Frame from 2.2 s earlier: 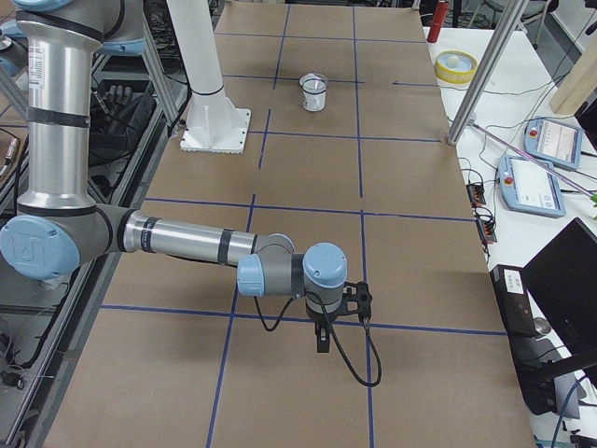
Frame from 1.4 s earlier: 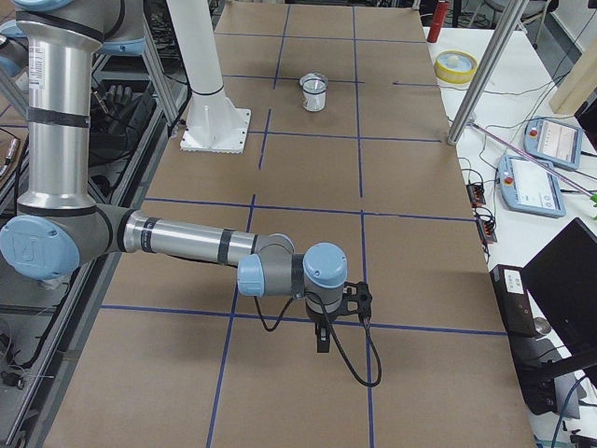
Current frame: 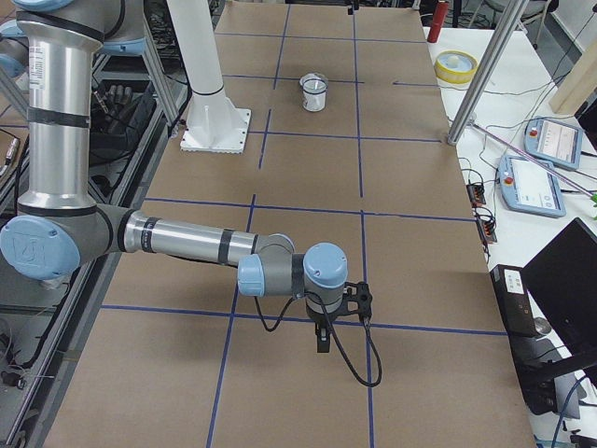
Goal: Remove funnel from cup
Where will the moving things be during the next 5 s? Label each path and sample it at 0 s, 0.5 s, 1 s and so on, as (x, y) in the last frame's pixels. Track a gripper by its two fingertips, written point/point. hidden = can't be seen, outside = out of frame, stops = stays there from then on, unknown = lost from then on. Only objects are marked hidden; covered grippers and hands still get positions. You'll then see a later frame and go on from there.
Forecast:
clear glass funnel: (314, 86) (314, 86) (314, 86) (314, 86) (314, 86) (314, 86) (316, 76) (319, 62) (359, 73) (387, 82) (391, 88)
robot's left gripper: (355, 18)/(349, 22) (339, 55)/(337, 62) (319, 79)/(320, 89) (316, 88)/(316, 98) (315, 92)/(316, 99) (316, 95)/(316, 98) (314, 81)/(314, 81) (333, 67)/(333, 67) (373, 67)/(374, 67) (398, 81)/(398, 81) (401, 90)/(402, 90)

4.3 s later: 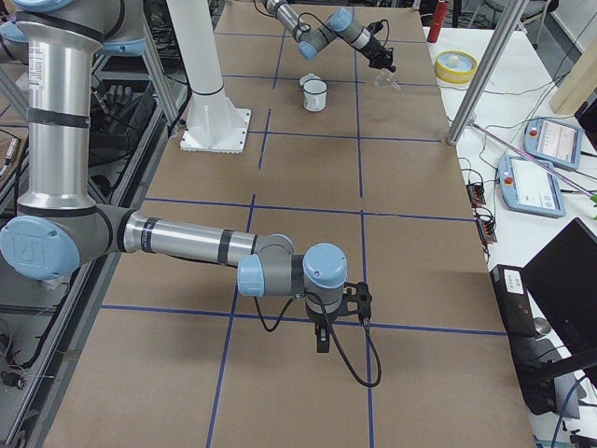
clear glass funnel: (386, 80) (390, 86) (393, 92) stops
robot's left gripper: (393, 75)/(394, 75) (401, 89)/(401, 89) (394, 91)/(404, 87) (376, 79)/(386, 77) (348, 52)/(351, 59) (332, 49)/(331, 59) (321, 67)/(320, 77) (314, 72)/(313, 82) (313, 75)/(311, 84) stops

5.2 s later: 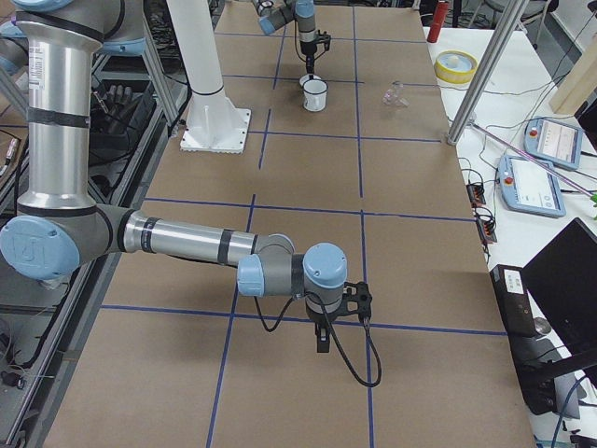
white lid with knob: (311, 80) (313, 76) (316, 72) (318, 69) (317, 74) (315, 79) (314, 83) stops
robot's left gripper: (312, 80)/(311, 83) (312, 68)/(311, 71) (314, 57)/(314, 61) (320, 67)/(320, 71) (320, 76)/(321, 80) (315, 80)/(316, 84) stops

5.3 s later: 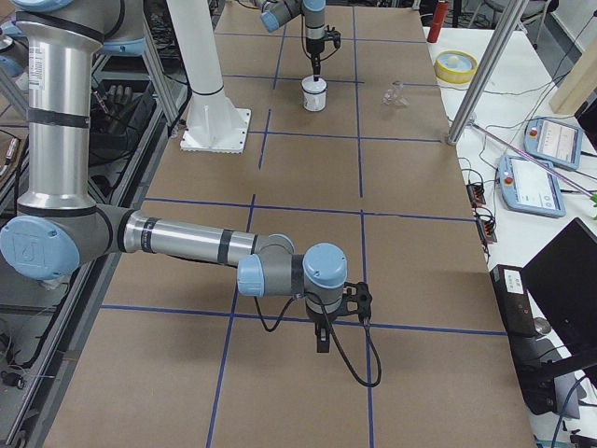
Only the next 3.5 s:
robot's left gripper: (315, 81)/(316, 85) (315, 80)/(316, 86) (317, 73)/(318, 82) (331, 46)/(328, 55) (342, 7)/(336, 15) outside/(329, 3) stops

